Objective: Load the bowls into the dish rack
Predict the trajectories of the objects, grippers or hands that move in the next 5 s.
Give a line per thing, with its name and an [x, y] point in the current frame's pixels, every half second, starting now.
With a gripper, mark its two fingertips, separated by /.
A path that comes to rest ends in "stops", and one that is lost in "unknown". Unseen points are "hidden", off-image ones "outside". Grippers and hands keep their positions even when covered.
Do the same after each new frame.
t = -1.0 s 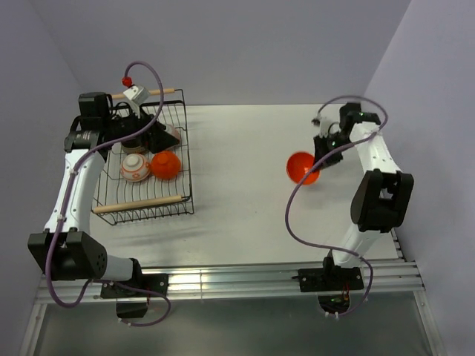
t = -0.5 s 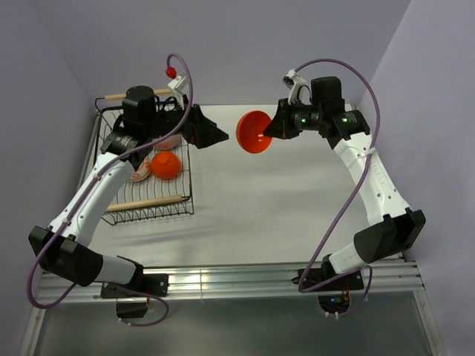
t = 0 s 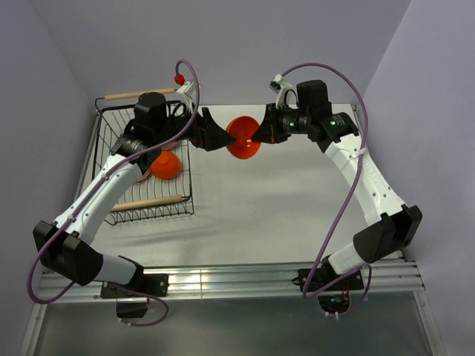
orange bowl: [243, 137] [241, 139] [240, 144] [234, 146] [195, 130] [141, 119] [121, 155] [115, 179] [120, 182] [124, 186] [126, 188]
robot's left gripper: [223, 133]/[236, 139] [230, 139]/[238, 141] [230, 142]/[237, 142] [226, 147]/[235, 146] [191, 140]/[201, 136] [125, 119]/[144, 121] [106, 151]/[127, 155] [108, 173]/[127, 180] [112, 175]/[130, 182] [115, 177]/[133, 184] [118, 181]/[135, 188]
robot's right gripper: [253, 138]/[253, 138] [249, 140]/[250, 140] [244, 142]/[250, 141] [240, 146]/[251, 142] [241, 148]/[256, 142] [247, 148]/[262, 143] [249, 147]/[265, 142] [251, 152]/[266, 147] [255, 151]/[271, 147] stops

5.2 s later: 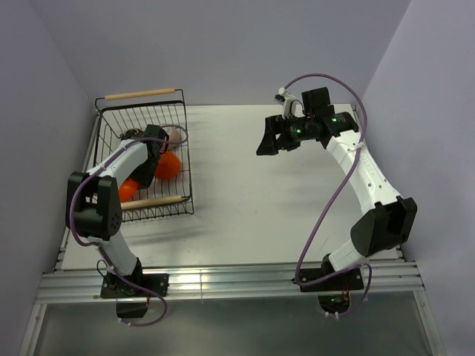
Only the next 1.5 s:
orange bowl: [127, 188] [131, 191] [139, 191] [139, 191]
robot's left gripper: [119, 181]/[135, 188] [121, 182]/[143, 191] [126, 179]/[151, 188] [134, 139]/[162, 146]

